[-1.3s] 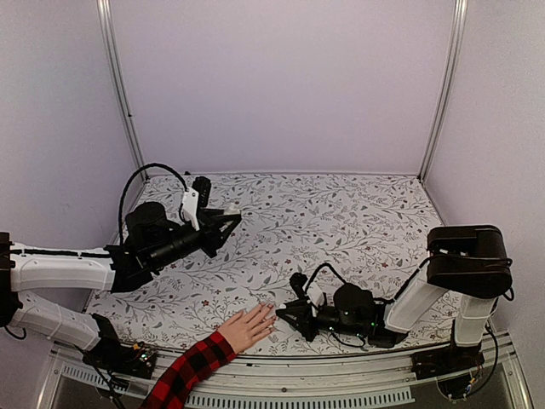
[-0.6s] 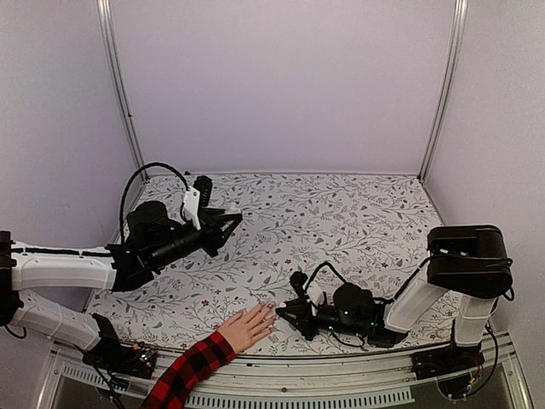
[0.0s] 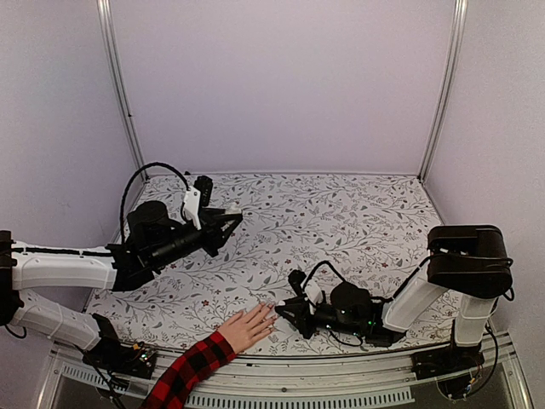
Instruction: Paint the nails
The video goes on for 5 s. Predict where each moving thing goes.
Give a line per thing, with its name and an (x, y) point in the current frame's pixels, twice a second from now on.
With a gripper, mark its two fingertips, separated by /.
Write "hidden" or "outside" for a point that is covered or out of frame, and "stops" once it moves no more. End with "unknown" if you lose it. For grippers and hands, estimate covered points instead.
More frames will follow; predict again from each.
clear nail polish bottle: (232, 211) (233, 211) (233, 211) (233, 210) (236, 212) (242, 217) (261, 236) (285, 261) (299, 268) stops
white brush cap: (279, 308) (281, 307) (282, 307) (284, 307) (290, 288) (300, 263) (319, 229) (317, 234) (310, 252) (313, 250) (317, 247)
robot's left gripper: (235, 213)/(240, 216) (235, 213)/(241, 216) (235, 213)/(241, 216) (235, 212)/(241, 216) (235, 212)/(241, 216) (243, 217)/(248, 222) (265, 237)/(268, 244) (292, 261)/(294, 271) (307, 267)/(307, 278) stops
robot's right gripper: (277, 308)/(280, 304) (278, 307)/(281, 303) (278, 306)/(281, 303) (281, 306)/(284, 303) (284, 299)/(287, 296) (295, 266)/(298, 262) (316, 226)/(319, 221) (314, 238)/(314, 231) (306, 258)/(306, 251) (311, 254)/(311, 247) (313, 253)/(313, 246)

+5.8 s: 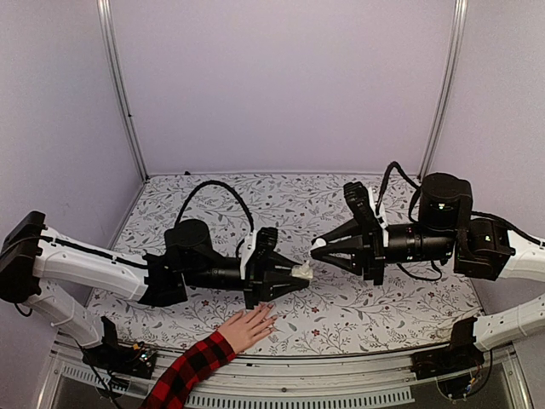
clear nail polish bottle: (302, 273) (302, 273) (302, 273) (300, 272) (295, 264) (286, 242) (284, 238) (282, 236) (287, 262) (293, 284) (295, 291)
white brush cap: (318, 246) (315, 251) (312, 255) (307, 258) (302, 251) (292, 228) (289, 225) (284, 223) (290, 250) (296, 272) (299, 279)
robot's left gripper: (308, 273)/(308, 283) (308, 273)/(308, 283) (308, 272)/(308, 282) (307, 271)/(307, 281) (303, 264)/(304, 274) (290, 240)/(295, 247) (289, 234)/(295, 242) (284, 232)/(289, 240) (293, 262)/(293, 272) (303, 287)/(299, 298) (303, 291)/(299, 301)
robot's right gripper: (313, 252)/(313, 245) (311, 258)/(312, 251) (307, 261)/(307, 254) (302, 266)/(303, 259) (297, 259)/(298, 253) (285, 234)/(289, 230) (284, 234)/(291, 228) (291, 243)/(306, 218) (306, 270)/(309, 229) (305, 290)/(295, 259) (299, 290)/(294, 277)

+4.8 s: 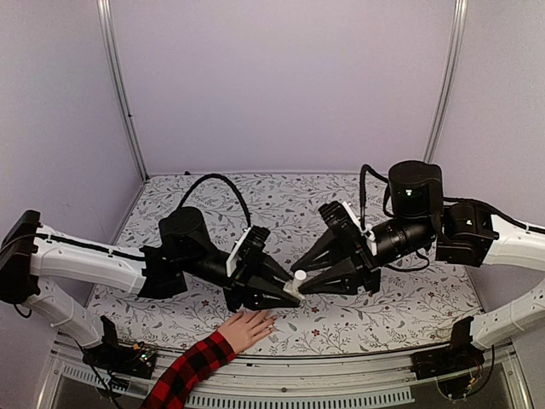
clear nail polish bottle: (295, 291) (295, 292) (290, 275) (283, 244) (282, 228) (284, 221) (288, 219) (297, 254) (302, 289) (301, 301) (300, 302)
white brush cap: (299, 279) (298, 279) (293, 262) (287, 230) (286, 214) (289, 207) (292, 205) (301, 241) (307, 277) (308, 290) (306, 290)
robot's left gripper: (303, 291)/(299, 301) (303, 291)/(299, 302) (298, 272)/(296, 282) (288, 237)/(291, 245) (284, 223)/(291, 229) (286, 216)/(293, 221) (285, 207)/(292, 213) (304, 255)/(305, 264) (311, 294)/(306, 305) (308, 305)/(301, 314) (309, 303)/(302, 313)
robot's right gripper: (300, 291)/(293, 272) (297, 288)/(294, 279) (291, 270)/(289, 262) (281, 233)/(283, 227) (280, 217)/(284, 213) (283, 209)/(288, 206) (290, 236)/(306, 216) (314, 268)/(314, 233) (313, 294)/(301, 266) (310, 303)/(301, 286) (305, 297)/(301, 288)

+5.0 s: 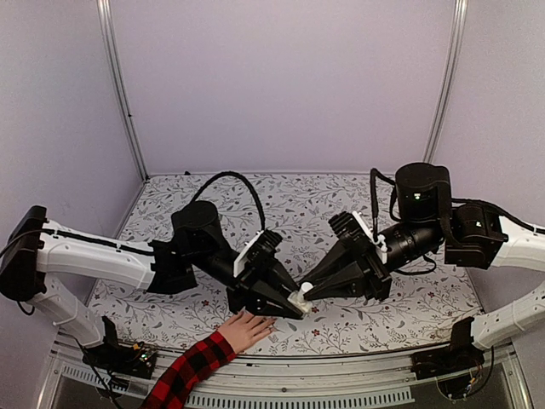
clear nail polish bottle: (300, 302) (293, 275) (287, 245) (281, 223) (281, 223) (284, 244) (289, 274) (297, 293) (297, 300) (294, 297) (292, 282)
white brush cap: (306, 290) (297, 262) (289, 230) (284, 209) (283, 210) (286, 231) (293, 262) (303, 282) (305, 289) (301, 285) (298, 269)
robot's left gripper: (309, 302)/(302, 312) (299, 274)/(297, 284) (293, 242)/(295, 251) (284, 219)/(289, 226) (279, 212)/(284, 218) (287, 234)/(290, 244) (296, 275)/(292, 286) (306, 298)/(300, 307) (306, 303)/(299, 313) (302, 297)/(296, 307) (300, 278)/(297, 289)
robot's right gripper: (305, 296)/(301, 288) (292, 270)/(291, 262) (285, 235)/(286, 229) (279, 212)/(283, 208) (284, 237)/(301, 215) (293, 253)/(306, 211) (319, 287)/(310, 241) (309, 301)/(297, 270) (299, 298)/(295, 289) (294, 295)/(291, 287) (289, 278)/(287, 269)

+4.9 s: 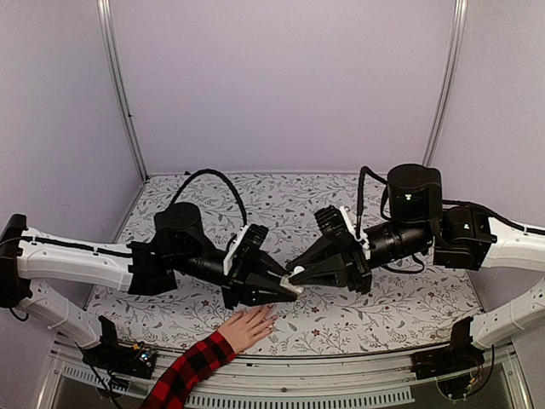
clear nail polish bottle: (292, 286) (292, 262) (287, 240) (285, 224) (290, 223) (298, 258) (301, 278) (301, 282) (298, 276) (291, 256) (285, 230)
white brush cap: (298, 273) (296, 248) (291, 227) (289, 210) (293, 210) (301, 246) (304, 266) (306, 270) (303, 264) (296, 243) (288, 217)
robot's left gripper: (300, 283)/(296, 293) (298, 258)/(299, 269) (286, 229)/(291, 237) (285, 220)/(292, 226) (293, 218)/(298, 225) (308, 260)/(307, 271) (309, 279)/(305, 290) (312, 282)/(307, 293) (308, 275)/(305, 286) (300, 253)/(299, 264) (288, 222)/(292, 231)
robot's right gripper: (290, 282)/(288, 274) (286, 256)/(287, 248) (276, 222)/(279, 217) (278, 211)/(283, 207) (288, 226)/(302, 206) (312, 260)/(310, 231) (312, 288)/(303, 263) (306, 286)/(301, 273) (301, 277)/(298, 268) (292, 255)/(291, 247) (281, 222)/(284, 217)

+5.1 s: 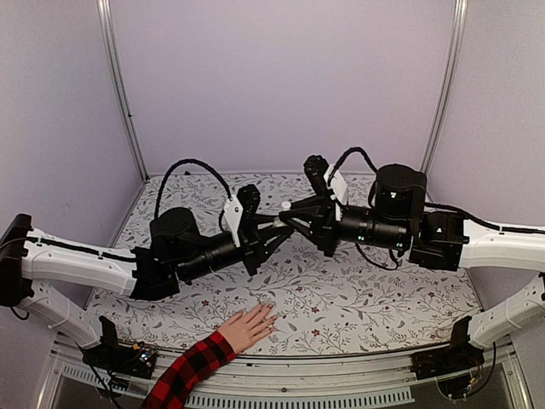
clear nail polish bottle: (283, 223) (281, 223) (281, 225) (297, 271) (299, 280) (294, 264) (288, 243) (286, 232) (289, 230) (296, 243) (304, 269)
white brush cap: (285, 210) (284, 210) (283, 212) (302, 260) (304, 269) (299, 252) (292, 230) (290, 218) (295, 216) (300, 230) (310, 260)
robot's left gripper: (286, 219)/(291, 226) (283, 221)/(289, 227) (284, 224)/(289, 231) (305, 271)/(303, 282) (307, 279)/(304, 289) (302, 262)/(302, 272) (293, 240)/(296, 249) (290, 229)/(297, 236) (293, 226)/(299, 232) (304, 245)/(307, 255) (314, 275)/(313, 286)
robot's right gripper: (280, 218)/(283, 213) (278, 222)/(285, 214) (295, 240)/(306, 221) (304, 274)/(301, 248) (298, 279)/(296, 271) (292, 263)/(291, 256) (283, 239)/(285, 233) (282, 225)/(286, 221) (282, 226)/(293, 216) (291, 241)/(303, 215) (302, 280)/(298, 255)

